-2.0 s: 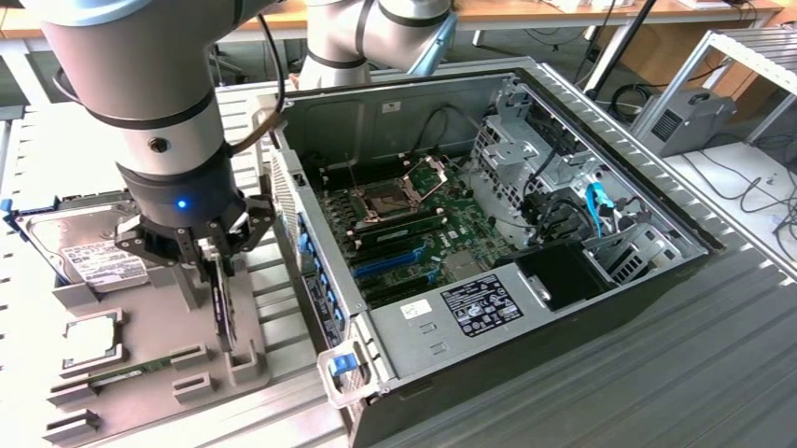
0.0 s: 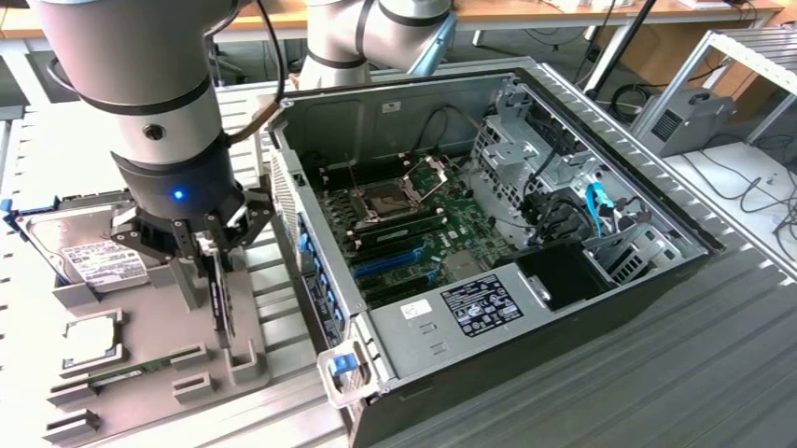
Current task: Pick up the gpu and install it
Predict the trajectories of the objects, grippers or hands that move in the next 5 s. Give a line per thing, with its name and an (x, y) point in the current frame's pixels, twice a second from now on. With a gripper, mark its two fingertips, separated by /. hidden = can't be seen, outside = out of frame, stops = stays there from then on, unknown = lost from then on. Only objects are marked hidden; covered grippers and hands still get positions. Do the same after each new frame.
graphics card: (219, 292) (218, 289) (216, 286) (213, 278) (209, 266) (207, 261) (206, 259) stops
gripper: (227, 268)/(208, 272) (227, 267)/(208, 271) (226, 266)/(207, 270) (223, 256)/(204, 260) (218, 238)/(198, 242) (216, 230)/(195, 234) (215, 228)/(194, 232) stops

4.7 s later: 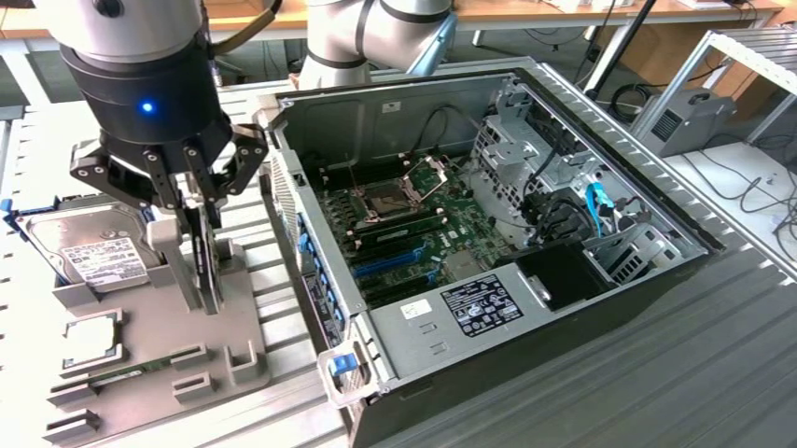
gripper: (214, 224)/(192, 228) (213, 222)/(192, 226) (213, 221)/(191, 225) (213, 220)/(191, 223) (212, 218)/(190, 222) (212, 216)/(190, 220) (211, 214)/(189, 218) (211, 213)/(188, 216) stops

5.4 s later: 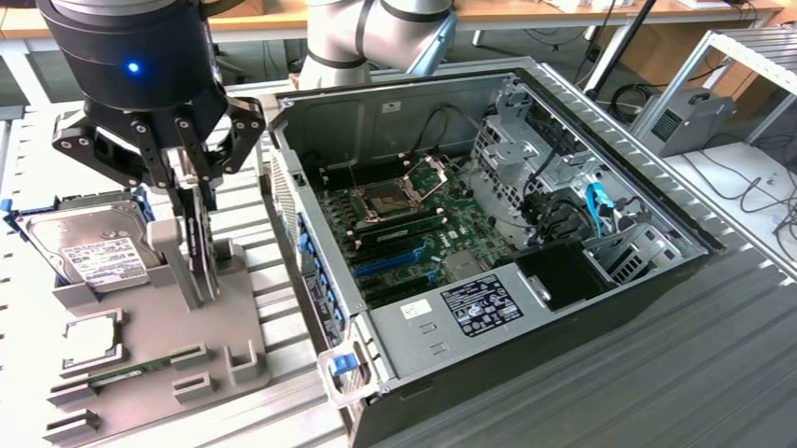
graphics card: (199, 239) (198, 238) (198, 236) (197, 234) (197, 233) (196, 232) (196, 230) (195, 228) stops
gripper: (209, 206)/(186, 209) (208, 203)/(185, 207) (207, 202)/(185, 206) (207, 200)/(184, 204) (207, 199)/(184, 203) (206, 198)/(183, 202) (206, 197)/(183, 200) (205, 195)/(182, 199) (205, 193)/(181, 197) stops

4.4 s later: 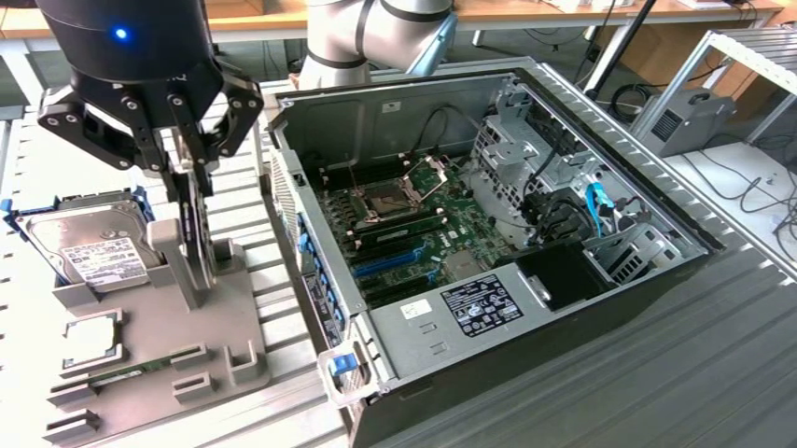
graphics card: (194, 225) (194, 224) (194, 222) (193, 220) (192, 218) (192, 217) (192, 215) (192, 215) (193, 215) (198, 213) (207, 212)
gripper: (204, 191)/(181, 195) (204, 189)/(180, 193) (203, 187)/(179, 191) (203, 185)/(179, 189) (202, 183)/(178, 187) (201, 181)/(177, 185) (201, 180)/(177, 183) (201, 179)/(177, 183) (201, 179)/(177, 183) (206, 178)/(182, 182) (215, 177)/(191, 180)

